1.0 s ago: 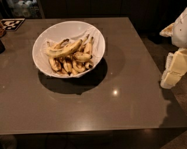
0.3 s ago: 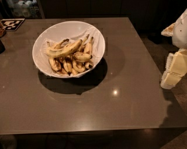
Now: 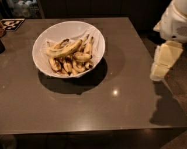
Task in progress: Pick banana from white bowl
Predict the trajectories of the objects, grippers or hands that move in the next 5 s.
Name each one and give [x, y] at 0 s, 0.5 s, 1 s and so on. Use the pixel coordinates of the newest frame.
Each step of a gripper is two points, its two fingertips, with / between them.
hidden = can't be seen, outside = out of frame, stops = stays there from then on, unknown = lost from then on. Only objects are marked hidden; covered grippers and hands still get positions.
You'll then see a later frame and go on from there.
robot gripper: [155, 79]/[154, 29] [132, 68]/[131, 23] [116, 65]/[117, 22] [101, 66]/[102, 22] [78, 66]/[80, 22] [72, 63]/[75, 19] [59, 58]/[62, 15] [52, 59]/[54, 19] [51, 62]/[53, 25] [55, 64]/[57, 29] [57, 64]/[59, 31]

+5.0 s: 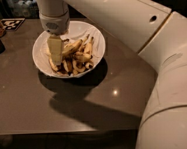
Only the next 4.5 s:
long yellow banana: [64, 51] [64, 51] [64, 51] [64, 50] [65, 50] [66, 49] [67, 46] [68, 43] [75, 45] [82, 49]
robot gripper: [57, 64]/[59, 31] [62, 68]/[62, 37] [66, 70]/[65, 42] [67, 66]/[66, 44] [68, 62]/[67, 46] [68, 58]/[68, 47] [68, 55]/[69, 44] [71, 54]/[72, 42] [78, 57]/[80, 45] [84, 63]/[87, 49]

